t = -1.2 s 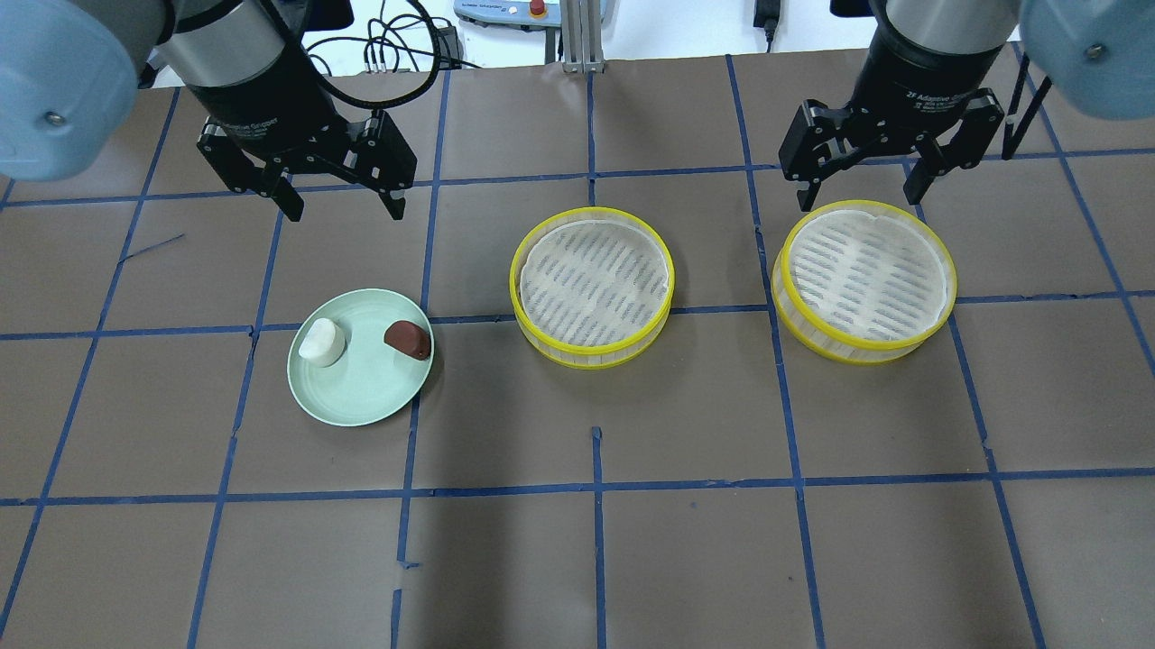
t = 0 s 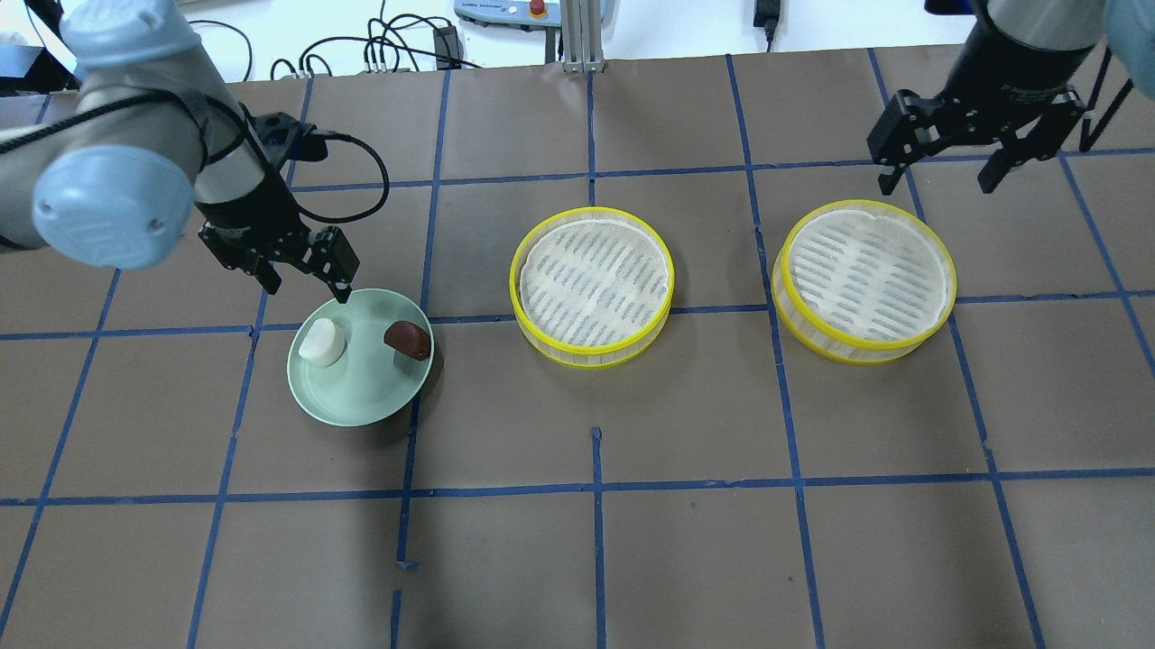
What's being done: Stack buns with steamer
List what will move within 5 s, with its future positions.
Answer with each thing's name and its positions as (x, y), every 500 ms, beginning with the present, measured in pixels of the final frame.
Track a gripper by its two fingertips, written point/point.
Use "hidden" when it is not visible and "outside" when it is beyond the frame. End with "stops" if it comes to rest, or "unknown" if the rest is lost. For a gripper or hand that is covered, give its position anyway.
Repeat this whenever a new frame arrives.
white bun: (321, 341) (321, 342) (320, 344) (343, 325) (404, 291) (541, 265) (577, 240) (577, 286) (577, 305) (577, 305) hidden
yellow-rimmed steamer basket: (864, 281) (864, 281) (864, 281) (864, 281) (865, 280) (867, 274) (861, 235) (781, 211) (705, 209) (640, 225) (605, 244)
robot's left gripper: (279, 290)/(345, 297) (303, 314)/(356, 325) (305, 343)/(344, 353) (326, 332)/(333, 334) (399, 288)/(404, 287) (529, 265)/(536, 255) (551, 269)/(577, 230) (539, 275)/(577, 219) (449, 298)/(507, 271) (388, 332)/(451, 330) (400, 337)/(434, 337)
robot's right gripper: (885, 188)/(978, 187) (947, 199)/(1026, 195) (943, 237)/(1015, 234) (924, 264)/(991, 264) (922, 278)/(972, 278) (948, 268)/(953, 268) (944, 228)/(950, 228) (877, 208)/(884, 208) (782, 218)/(788, 219) (695, 248)/(701, 249) (669, 266)/(675, 267)

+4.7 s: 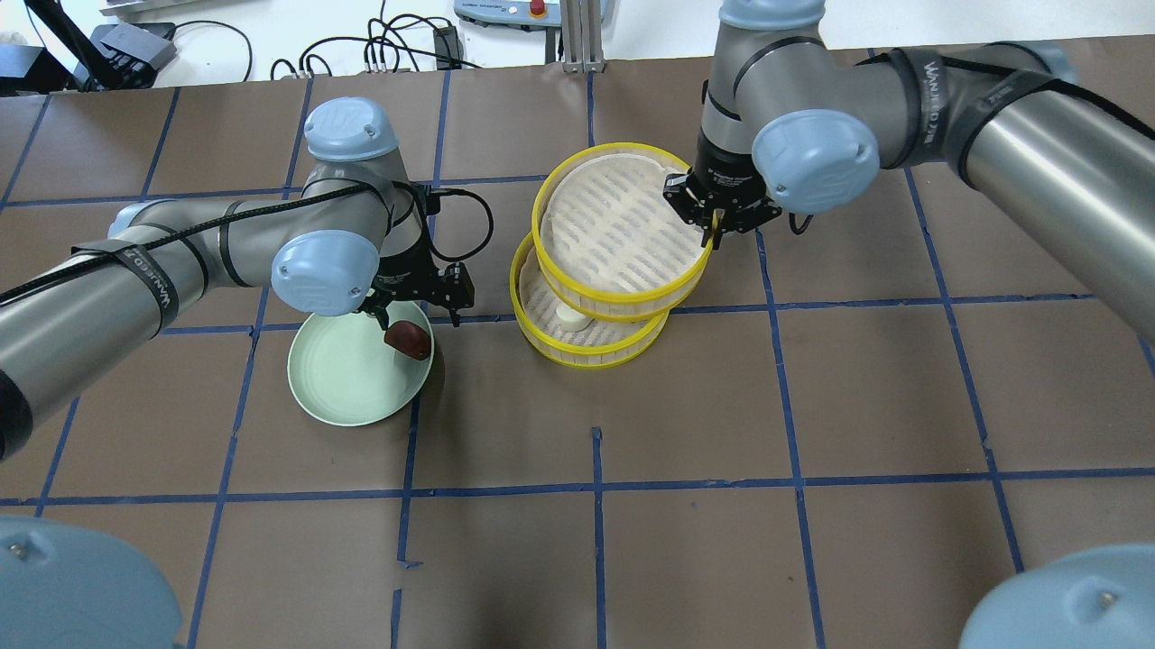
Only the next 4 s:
brown bun: (408, 339) (412, 338) (398, 332) (386, 317) (438, 278) (521, 220) (566, 167) (578, 181) (664, 285)
yellow-rimmed steamer basket: (621, 231) (598, 250) (597, 256) (605, 256) (608, 261) stops
robot's left gripper: (387, 335)/(448, 334) (406, 336)/(428, 336) (391, 330)/(398, 330) (389, 305)/(394, 305) (449, 264)/(452, 262) (531, 201)/(532, 199) (556, 160)/(556, 157) (555, 160)/(556, 155) (544, 192)/(555, 133)
robot's right gripper: (681, 256)/(687, 257) (669, 268)/(675, 269) (683, 265)/(689, 265) (688, 268)/(694, 269) (694, 271)/(700, 271) (695, 273)/(701, 274) (689, 271)/(715, 273) (727, 225)/(792, 232) (789, 191)/(882, 189)

